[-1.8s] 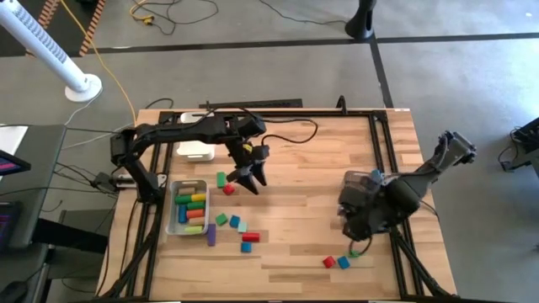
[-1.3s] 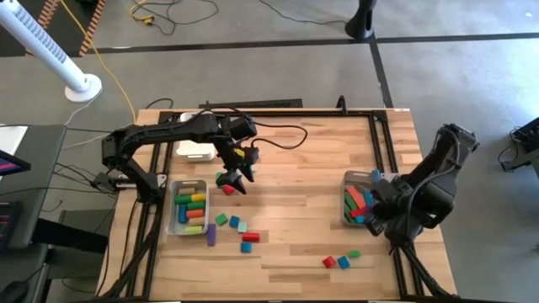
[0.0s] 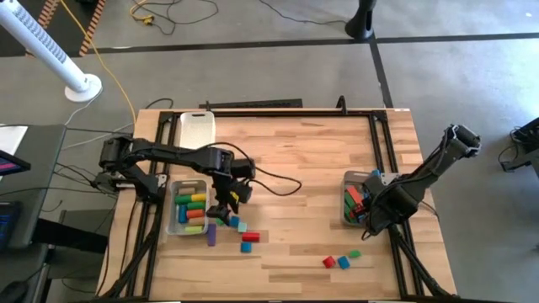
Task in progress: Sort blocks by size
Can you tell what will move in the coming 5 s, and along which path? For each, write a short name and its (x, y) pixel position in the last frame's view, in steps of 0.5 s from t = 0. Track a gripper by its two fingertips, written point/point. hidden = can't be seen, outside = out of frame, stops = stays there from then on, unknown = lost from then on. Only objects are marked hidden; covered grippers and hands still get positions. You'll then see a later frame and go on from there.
robot's left gripper: (236, 215)/(229, 225) (238, 220)/(232, 231) (241, 224)/(235, 235) (247, 222)/(243, 235) (248, 221)/(241, 235) (260, 224)/(259, 240) (255, 229)/(255, 245) (254, 233)/(254, 243) (255, 235)/(254, 242) (265, 233)/(263, 240) (269, 216)/(267, 223)
robot's right gripper: (365, 204)/(371, 201) (362, 206)/(370, 202) (356, 203)/(366, 199) (354, 205)/(362, 198) (332, 215)/(339, 209) (337, 224)/(341, 215) (344, 232)/(348, 224) (343, 230)/(348, 222) (341, 229)/(346, 221) stops

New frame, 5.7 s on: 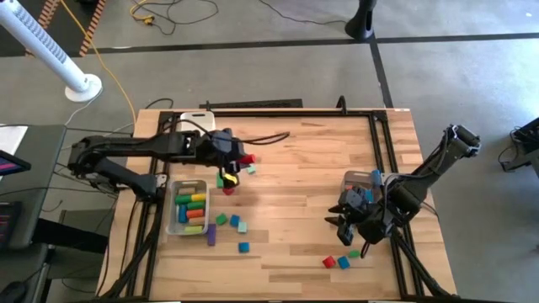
red cylinder block: (246, 159) (237, 165) (223, 172) (201, 180) (186, 220) (186, 221) (184, 223) stops
robot's left gripper: (248, 157)/(249, 164) (247, 160)/(248, 167) (222, 172)/(223, 179) (195, 182)/(198, 188) (182, 198)/(186, 204) (185, 202)/(189, 209) (188, 199)/(194, 208) (210, 180)/(217, 187) (216, 176)/(224, 182) stops

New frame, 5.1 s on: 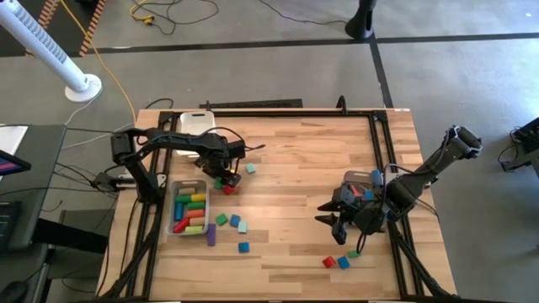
green rectangular block: (220, 181) (219, 182) (234, 178) (284, 166) (300, 169) (305, 177) (306, 176) (307, 176) (339, 199) (353, 207) (356, 206)
robot's left gripper: (215, 179)/(223, 184) (217, 180)/(222, 183) (230, 178)/(233, 182) (287, 161)/(288, 165) (305, 163)/(304, 168) (306, 171)/(304, 177) (308, 172)/(306, 178) (308, 173)/(305, 180) (287, 176)/(283, 186) (253, 195)/(249, 204) (248, 200)/(244, 210)
robot's right gripper: (315, 218)/(318, 208) (315, 218)/(318, 208) (313, 219)/(316, 209) (306, 211)/(309, 201) (299, 194)/(303, 183) (297, 192)/(300, 178) (296, 185)/(299, 176) (296, 186)/(298, 178) (322, 211)/(326, 205) (370, 214)/(376, 209) (363, 214)/(370, 210)

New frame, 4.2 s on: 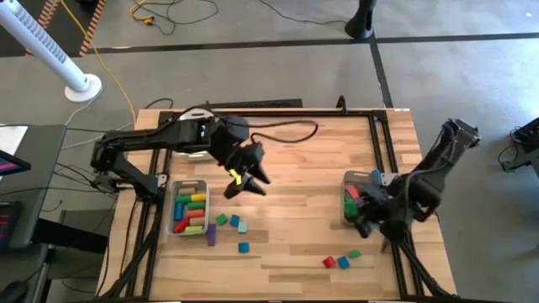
robot's left gripper: (268, 183)/(265, 193) (249, 200)/(245, 210) (248, 200)/(244, 210) (232, 218)/(226, 228) (220, 218)/(214, 228) (209, 220)/(200, 228) (215, 225)/(207, 232) (215, 229)/(206, 236) (208, 246)/(198, 251) (215, 236)/(205, 240) (213, 233)/(204, 237)
robot's right gripper: (347, 218)/(351, 213) (368, 212)/(374, 207) (361, 214)/(368, 209) (357, 215)/(366, 210) (356, 216)/(365, 210) (353, 219)/(361, 212) (352, 220)/(360, 213) (351, 219)/(359, 212) (351, 218)/(358, 211) (349, 220)/(356, 213) (347, 221)/(354, 214)

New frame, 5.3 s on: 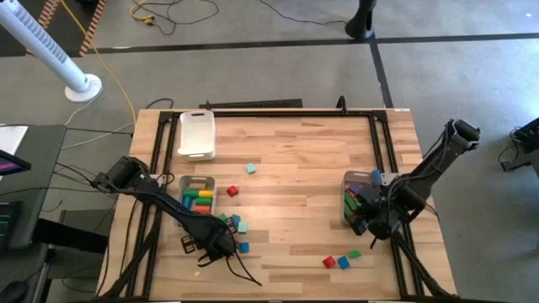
robot's left gripper: (217, 236)/(208, 240) (219, 235)/(211, 240) (237, 237)/(229, 243) (231, 237)/(227, 246) (224, 235)/(223, 245) (222, 237)/(223, 246) (227, 241)/(226, 248) (228, 243)/(224, 248) (230, 243)/(228, 253) (233, 236)/(232, 249) (229, 242)/(229, 252)

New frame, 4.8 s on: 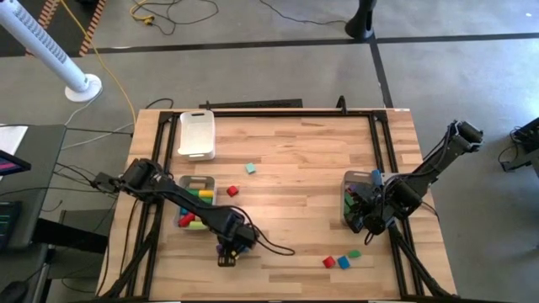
purple rectangular block: (221, 243) (222, 242) hidden (260, 199) (292, 179) (295, 181) (304, 186) (308, 186) (330, 190) (352, 194) (365, 196)
robot's left gripper: (230, 241)/(229, 253) (230, 245)/(230, 250) (236, 234)/(235, 239) (263, 196)/(262, 201) (295, 173)/(294, 179) (297, 177)/(296, 182) (305, 183)/(304, 189) (305, 183)/(304, 189) (304, 180)/(301, 194) (275, 188)/(271, 204) (261, 193)/(258, 210)
robot's right gripper: (343, 215)/(350, 208) (343, 214)/(349, 206) (340, 216)/(347, 208) (322, 224)/(325, 215) (301, 209)/(302, 196) (292, 195)/(293, 179) (291, 197)/(292, 182) (291, 194)/(292, 186) (295, 199)/(296, 192) (345, 208)/(348, 203) (365, 210)/(370, 206)

